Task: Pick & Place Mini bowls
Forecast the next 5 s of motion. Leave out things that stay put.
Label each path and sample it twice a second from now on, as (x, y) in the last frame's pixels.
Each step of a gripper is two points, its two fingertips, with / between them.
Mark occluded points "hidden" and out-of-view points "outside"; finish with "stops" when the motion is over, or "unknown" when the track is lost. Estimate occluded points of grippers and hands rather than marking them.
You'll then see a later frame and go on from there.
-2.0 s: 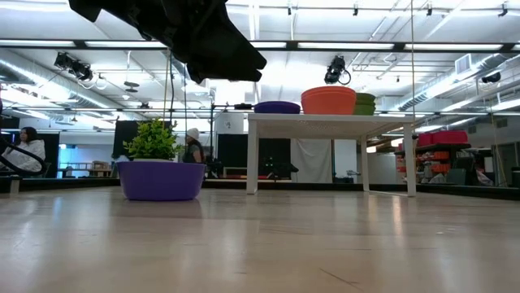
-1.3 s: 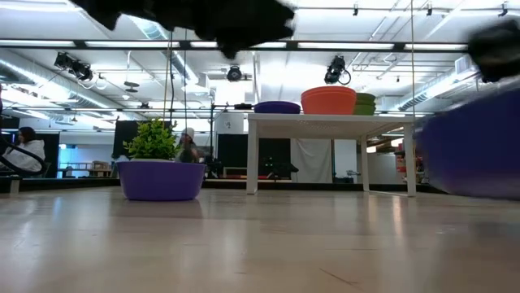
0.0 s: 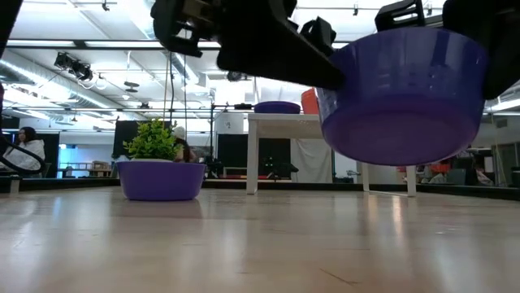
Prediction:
purple mini bowl: (403, 96) (368, 94) (310, 104) (286, 47) (274, 85) (277, 96) (275, 103) stops
robot's left gripper: (366, 87)/(341, 80) (335, 78)/(334, 78) (305, 101)/(304, 101) (298, 41)/(298, 41) (286, 77)/(286, 77) (291, 96)/(291, 96) (286, 99)/(288, 98) (289, 93)/(295, 90) (287, 82)/(288, 82) (258, 77)/(258, 77) (175, 107)/(175, 107)
robot's right gripper: (487, 90)/(486, 90) (462, 39)/(433, 43) outside (499, 0)/(447, 26) (487, 13)/(448, 32) (487, 17)/(449, 34) (487, 17)/(449, 35) (488, 19)/(449, 36) (488, 24)/(449, 40) (492, 52)/(455, 67) (491, 41)/(454, 58)

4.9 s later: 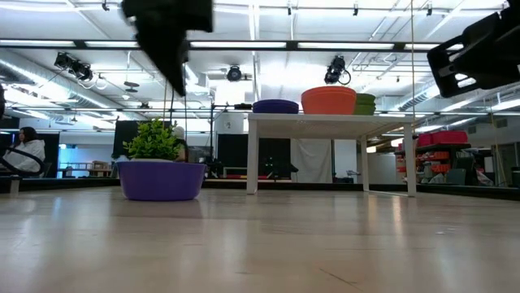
purple mini bowl: (161, 181) (161, 181) (161, 181) (186, 140) (255, 62) (286, 61) (272, 93) (271, 98) (271, 104) stops
robot's left gripper: (188, 95)/(188, 95) (147, 154)/(133, 152) (151, 172)/(134, 176) (152, 169)/(151, 170) (262, 12)/(262, 12) (299, 57)/(299, 57) (275, 89)/(275, 90) (275, 90)/(275, 91) (277, 86)/(279, 87) (226, 91)/(227, 91) (247, 106)/(248, 106)
robot's right gripper: (502, 45)/(461, 62) (453, 44)/(425, 58) (452, 49)/(424, 63) (453, 54)/(425, 67) (453, 54)/(425, 66) (443, 62)/(417, 73) (446, 72)/(420, 82) (446, 72)/(421, 83) (446, 75)/(421, 85) (448, 81)/(423, 91) (447, 76)/(422, 87)

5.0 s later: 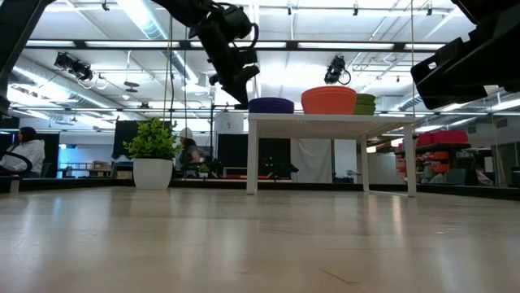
robot's left gripper: (247, 106)/(248, 106) (251, 91)/(251, 91) (224, 85)/(224, 85) (221, 77)/(221, 77) (221, 76)/(221, 76) (221, 77)/(221, 77) (220, 81)/(220, 81) (220, 81)/(220, 81) (214, 72)/(214, 72) (174, 62)/(174, 62) (150, 60)/(150, 60)
robot's right gripper: (447, 76)/(422, 87) (447, 79)/(423, 90) (482, 43)/(447, 59) outside/(397, 2) (387, 7)/(387, 7) (414, 16)/(414, 16) (417, 30)/(417, 31) (412, 59)/(412, 60) (414, 76)/(414, 76) (404, 76)/(404, 76) (406, 74)/(405, 76)

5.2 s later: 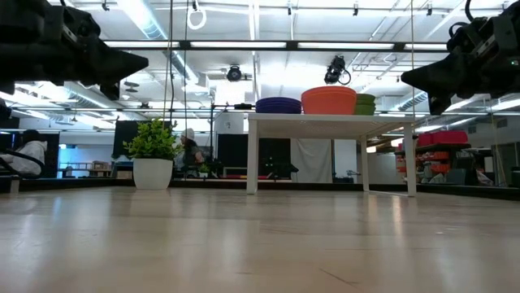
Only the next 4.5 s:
robot's left gripper: (148, 61)/(148, 61) (142, 93)/(142, 92) (137, 84)/(137, 84) (141, 84)/(140, 83) (135, 69)/(134, 68) (137, 63)/(136, 62) (139, 65)/(138, 64) (132, 72)/(131, 71) (133, 65)/(132, 64) (133, 64)/(132, 63)
robot's right gripper: (406, 74)/(405, 76) (406, 74)/(405, 76) (406, 74)/(405, 76) (406, 74)/(405, 76) (424, 57)/(422, 59) stops

